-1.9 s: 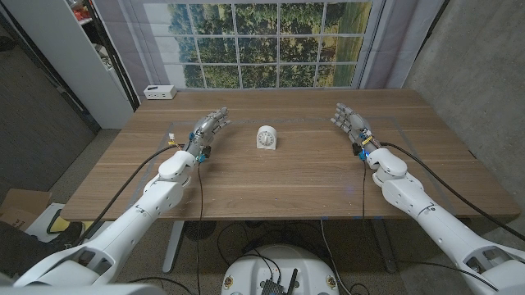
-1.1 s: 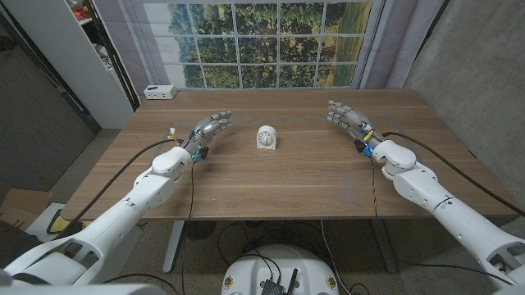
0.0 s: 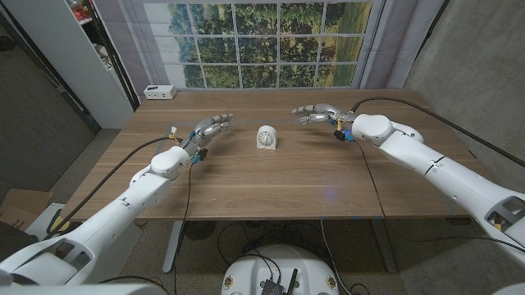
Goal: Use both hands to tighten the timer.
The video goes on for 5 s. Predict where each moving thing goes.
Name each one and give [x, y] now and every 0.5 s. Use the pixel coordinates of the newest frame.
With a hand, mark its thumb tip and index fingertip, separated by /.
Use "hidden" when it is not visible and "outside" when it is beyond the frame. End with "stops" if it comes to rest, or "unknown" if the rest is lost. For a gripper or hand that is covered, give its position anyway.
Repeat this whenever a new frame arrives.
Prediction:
right robot hand: [299, 120]/[292, 111] [289, 127]/[282, 118] [281, 133]/[276, 123] [274, 138]/[274, 127] [275, 138]/[275, 129] [278, 139]/[278, 131] [278, 140]/[278, 131] [271, 138]/[274, 129] [268, 138]/[273, 129] [266, 138]/[272, 129] [272, 136]/[277, 128]

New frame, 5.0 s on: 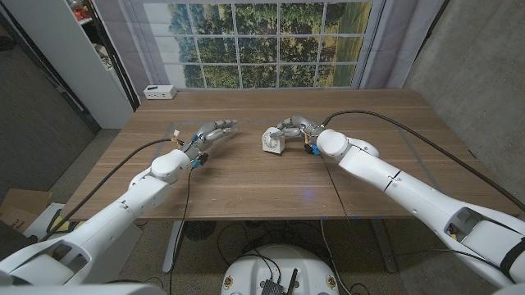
white kitchen timer: [274, 140] [285, 143] [288, 145] [289, 145] [289, 145] [289, 145] [289, 145] [289, 146] [292, 147] [295, 142] [298, 137]
left robot hand: [232, 130]/[237, 121] [239, 128]/[244, 120] [241, 128]/[246, 120] [243, 132]/[246, 122] [244, 134]/[248, 124] [245, 134]/[249, 125] [248, 134]/[249, 125] [250, 135]/[250, 125] [257, 136]/[253, 126] [262, 134]/[259, 124] [267, 133]/[265, 121]
right robot hand: [272, 136]/[277, 128] [285, 138]/[290, 131] [290, 145]/[294, 134] [300, 149]/[295, 128] [306, 149]/[288, 125] [303, 147]/[280, 126] [299, 147]/[276, 130] [299, 149]/[277, 136] [302, 152]/[281, 140] [305, 146]/[285, 133] [308, 140]/[289, 126]

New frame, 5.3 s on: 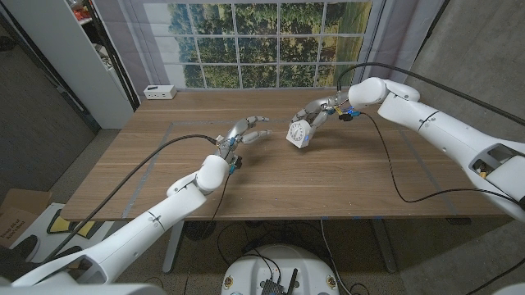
left robot hand: [270, 132]/[268, 120] [280, 127]/[278, 116] [285, 125]/[283, 115] [288, 125]/[287, 116] [291, 125]/[290, 117] [292, 123]/[291, 116] [293, 122]/[292, 116] [295, 124]/[294, 117] [297, 125]/[297, 117] [299, 126]/[300, 118] [299, 127]/[303, 121]
right robot hand: [309, 136]/[292, 122] [307, 131]/[293, 116] [306, 129]/[293, 114] [306, 129]/[294, 113] [305, 129]/[294, 113] [306, 128]/[295, 112] [306, 128]/[296, 112] [309, 129]/[298, 113] [311, 131]/[299, 114] [314, 132]/[301, 116] [316, 135]/[303, 118]

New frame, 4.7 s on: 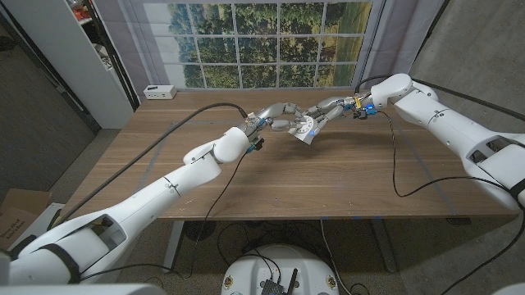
white kitchen timer: [306, 129] [306, 134] [308, 138] [309, 136] [311, 136] [314, 135] [316, 138] [317, 141] [317, 146] stops
left robot hand: [300, 125]/[302, 118] [299, 129]/[304, 123] [296, 136]/[309, 125] [300, 123]/[308, 117] [293, 115]/[299, 110] [283, 109]/[287, 102] [270, 107]/[275, 100] [260, 115]/[267, 109] [257, 119]/[263, 114] stops
right robot hand: [314, 133]/[302, 116] [317, 136]/[304, 120] [318, 138]/[305, 121] [319, 137]/[307, 121] [321, 137]/[308, 122] [323, 138]/[308, 123] [324, 141]/[308, 126] [325, 144]/[308, 130] stops

